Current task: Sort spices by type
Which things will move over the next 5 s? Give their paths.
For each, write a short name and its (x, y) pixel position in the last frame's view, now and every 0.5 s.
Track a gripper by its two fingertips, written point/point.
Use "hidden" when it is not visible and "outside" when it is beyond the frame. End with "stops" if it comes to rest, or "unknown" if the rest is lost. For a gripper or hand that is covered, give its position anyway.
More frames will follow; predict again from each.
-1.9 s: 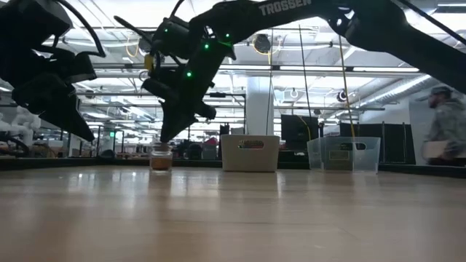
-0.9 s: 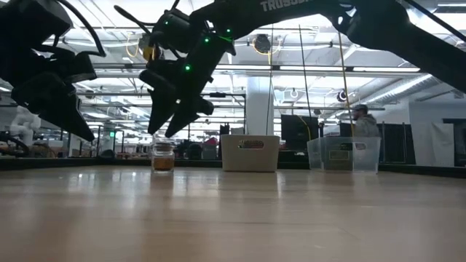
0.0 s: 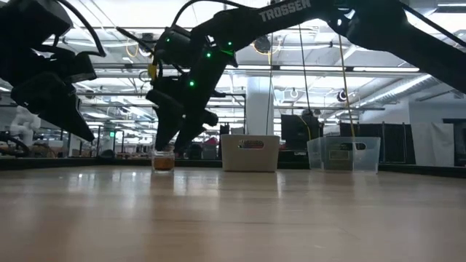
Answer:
small glass jar of orange-brown spice: (163, 157) (163, 157) (166, 157) (182, 129) (206, 96) (257, 45) (347, 8) (419, 15) hidden hidden hidden
robot's left gripper: (93, 140)/(93, 140) (93, 140)/(92, 140) (93, 140)/(92, 140) (93, 140)/(93, 140) (92, 140)/(92, 140) (92, 140)/(92, 140) (94, 138)/(94, 138) (96, 137)/(96, 137) (97, 136)/(97, 136) (102, 131)/(102, 131) (102, 131)/(102, 131)
robot's right gripper: (159, 147)/(175, 148) (154, 151)/(171, 152) (159, 152)/(170, 153) (165, 141)/(174, 142) (194, 88)/(201, 93) (246, 49)/(250, 54) outside outside/(459, 15) outside outside outside

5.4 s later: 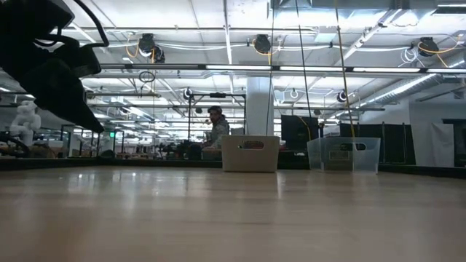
robot's left gripper: (102, 131)/(102, 131) (102, 131)/(102, 131) (102, 131)/(102, 131) (102, 131)/(102, 131) (113, 118)/(113, 118) (126, 92)/(126, 92) (130, 60)/(130, 60) (131, 40)/(131, 40) (139, 7)/(139, 6) (154, 11)/(154, 11) (155, 27)/(155, 26)
robot's right gripper: outside outside outside outside outside (406, 15)/(399, 45) outside/(270, 12) (228, 4)/(227, 12) (212, 0)/(212, 0) (228, 22)/(228, 22) (283, 36)/(283, 36)

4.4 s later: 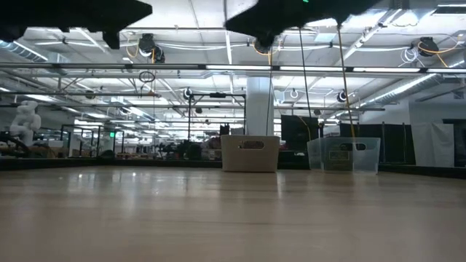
robot's left gripper: (151, 7)/(151, 7) (157, 22)/(157, 22) (153, 28)/(152, 27) (144, 32)/(144, 31) (138, 34)/(137, 34) (135, 54)/(135, 54) (133, 64)/(133, 63) (136, 70)/(136, 70) stops
robot's right gripper: (221, 22)/(221, 22) (273, 32)/(273, 32) (319, 51)/(319, 51) (337, 64)/(337, 64) (346, 64)/(346, 64) (347, 74)/(347, 74) (347, 85)/(347, 85) (349, 96)/(349, 96) stops

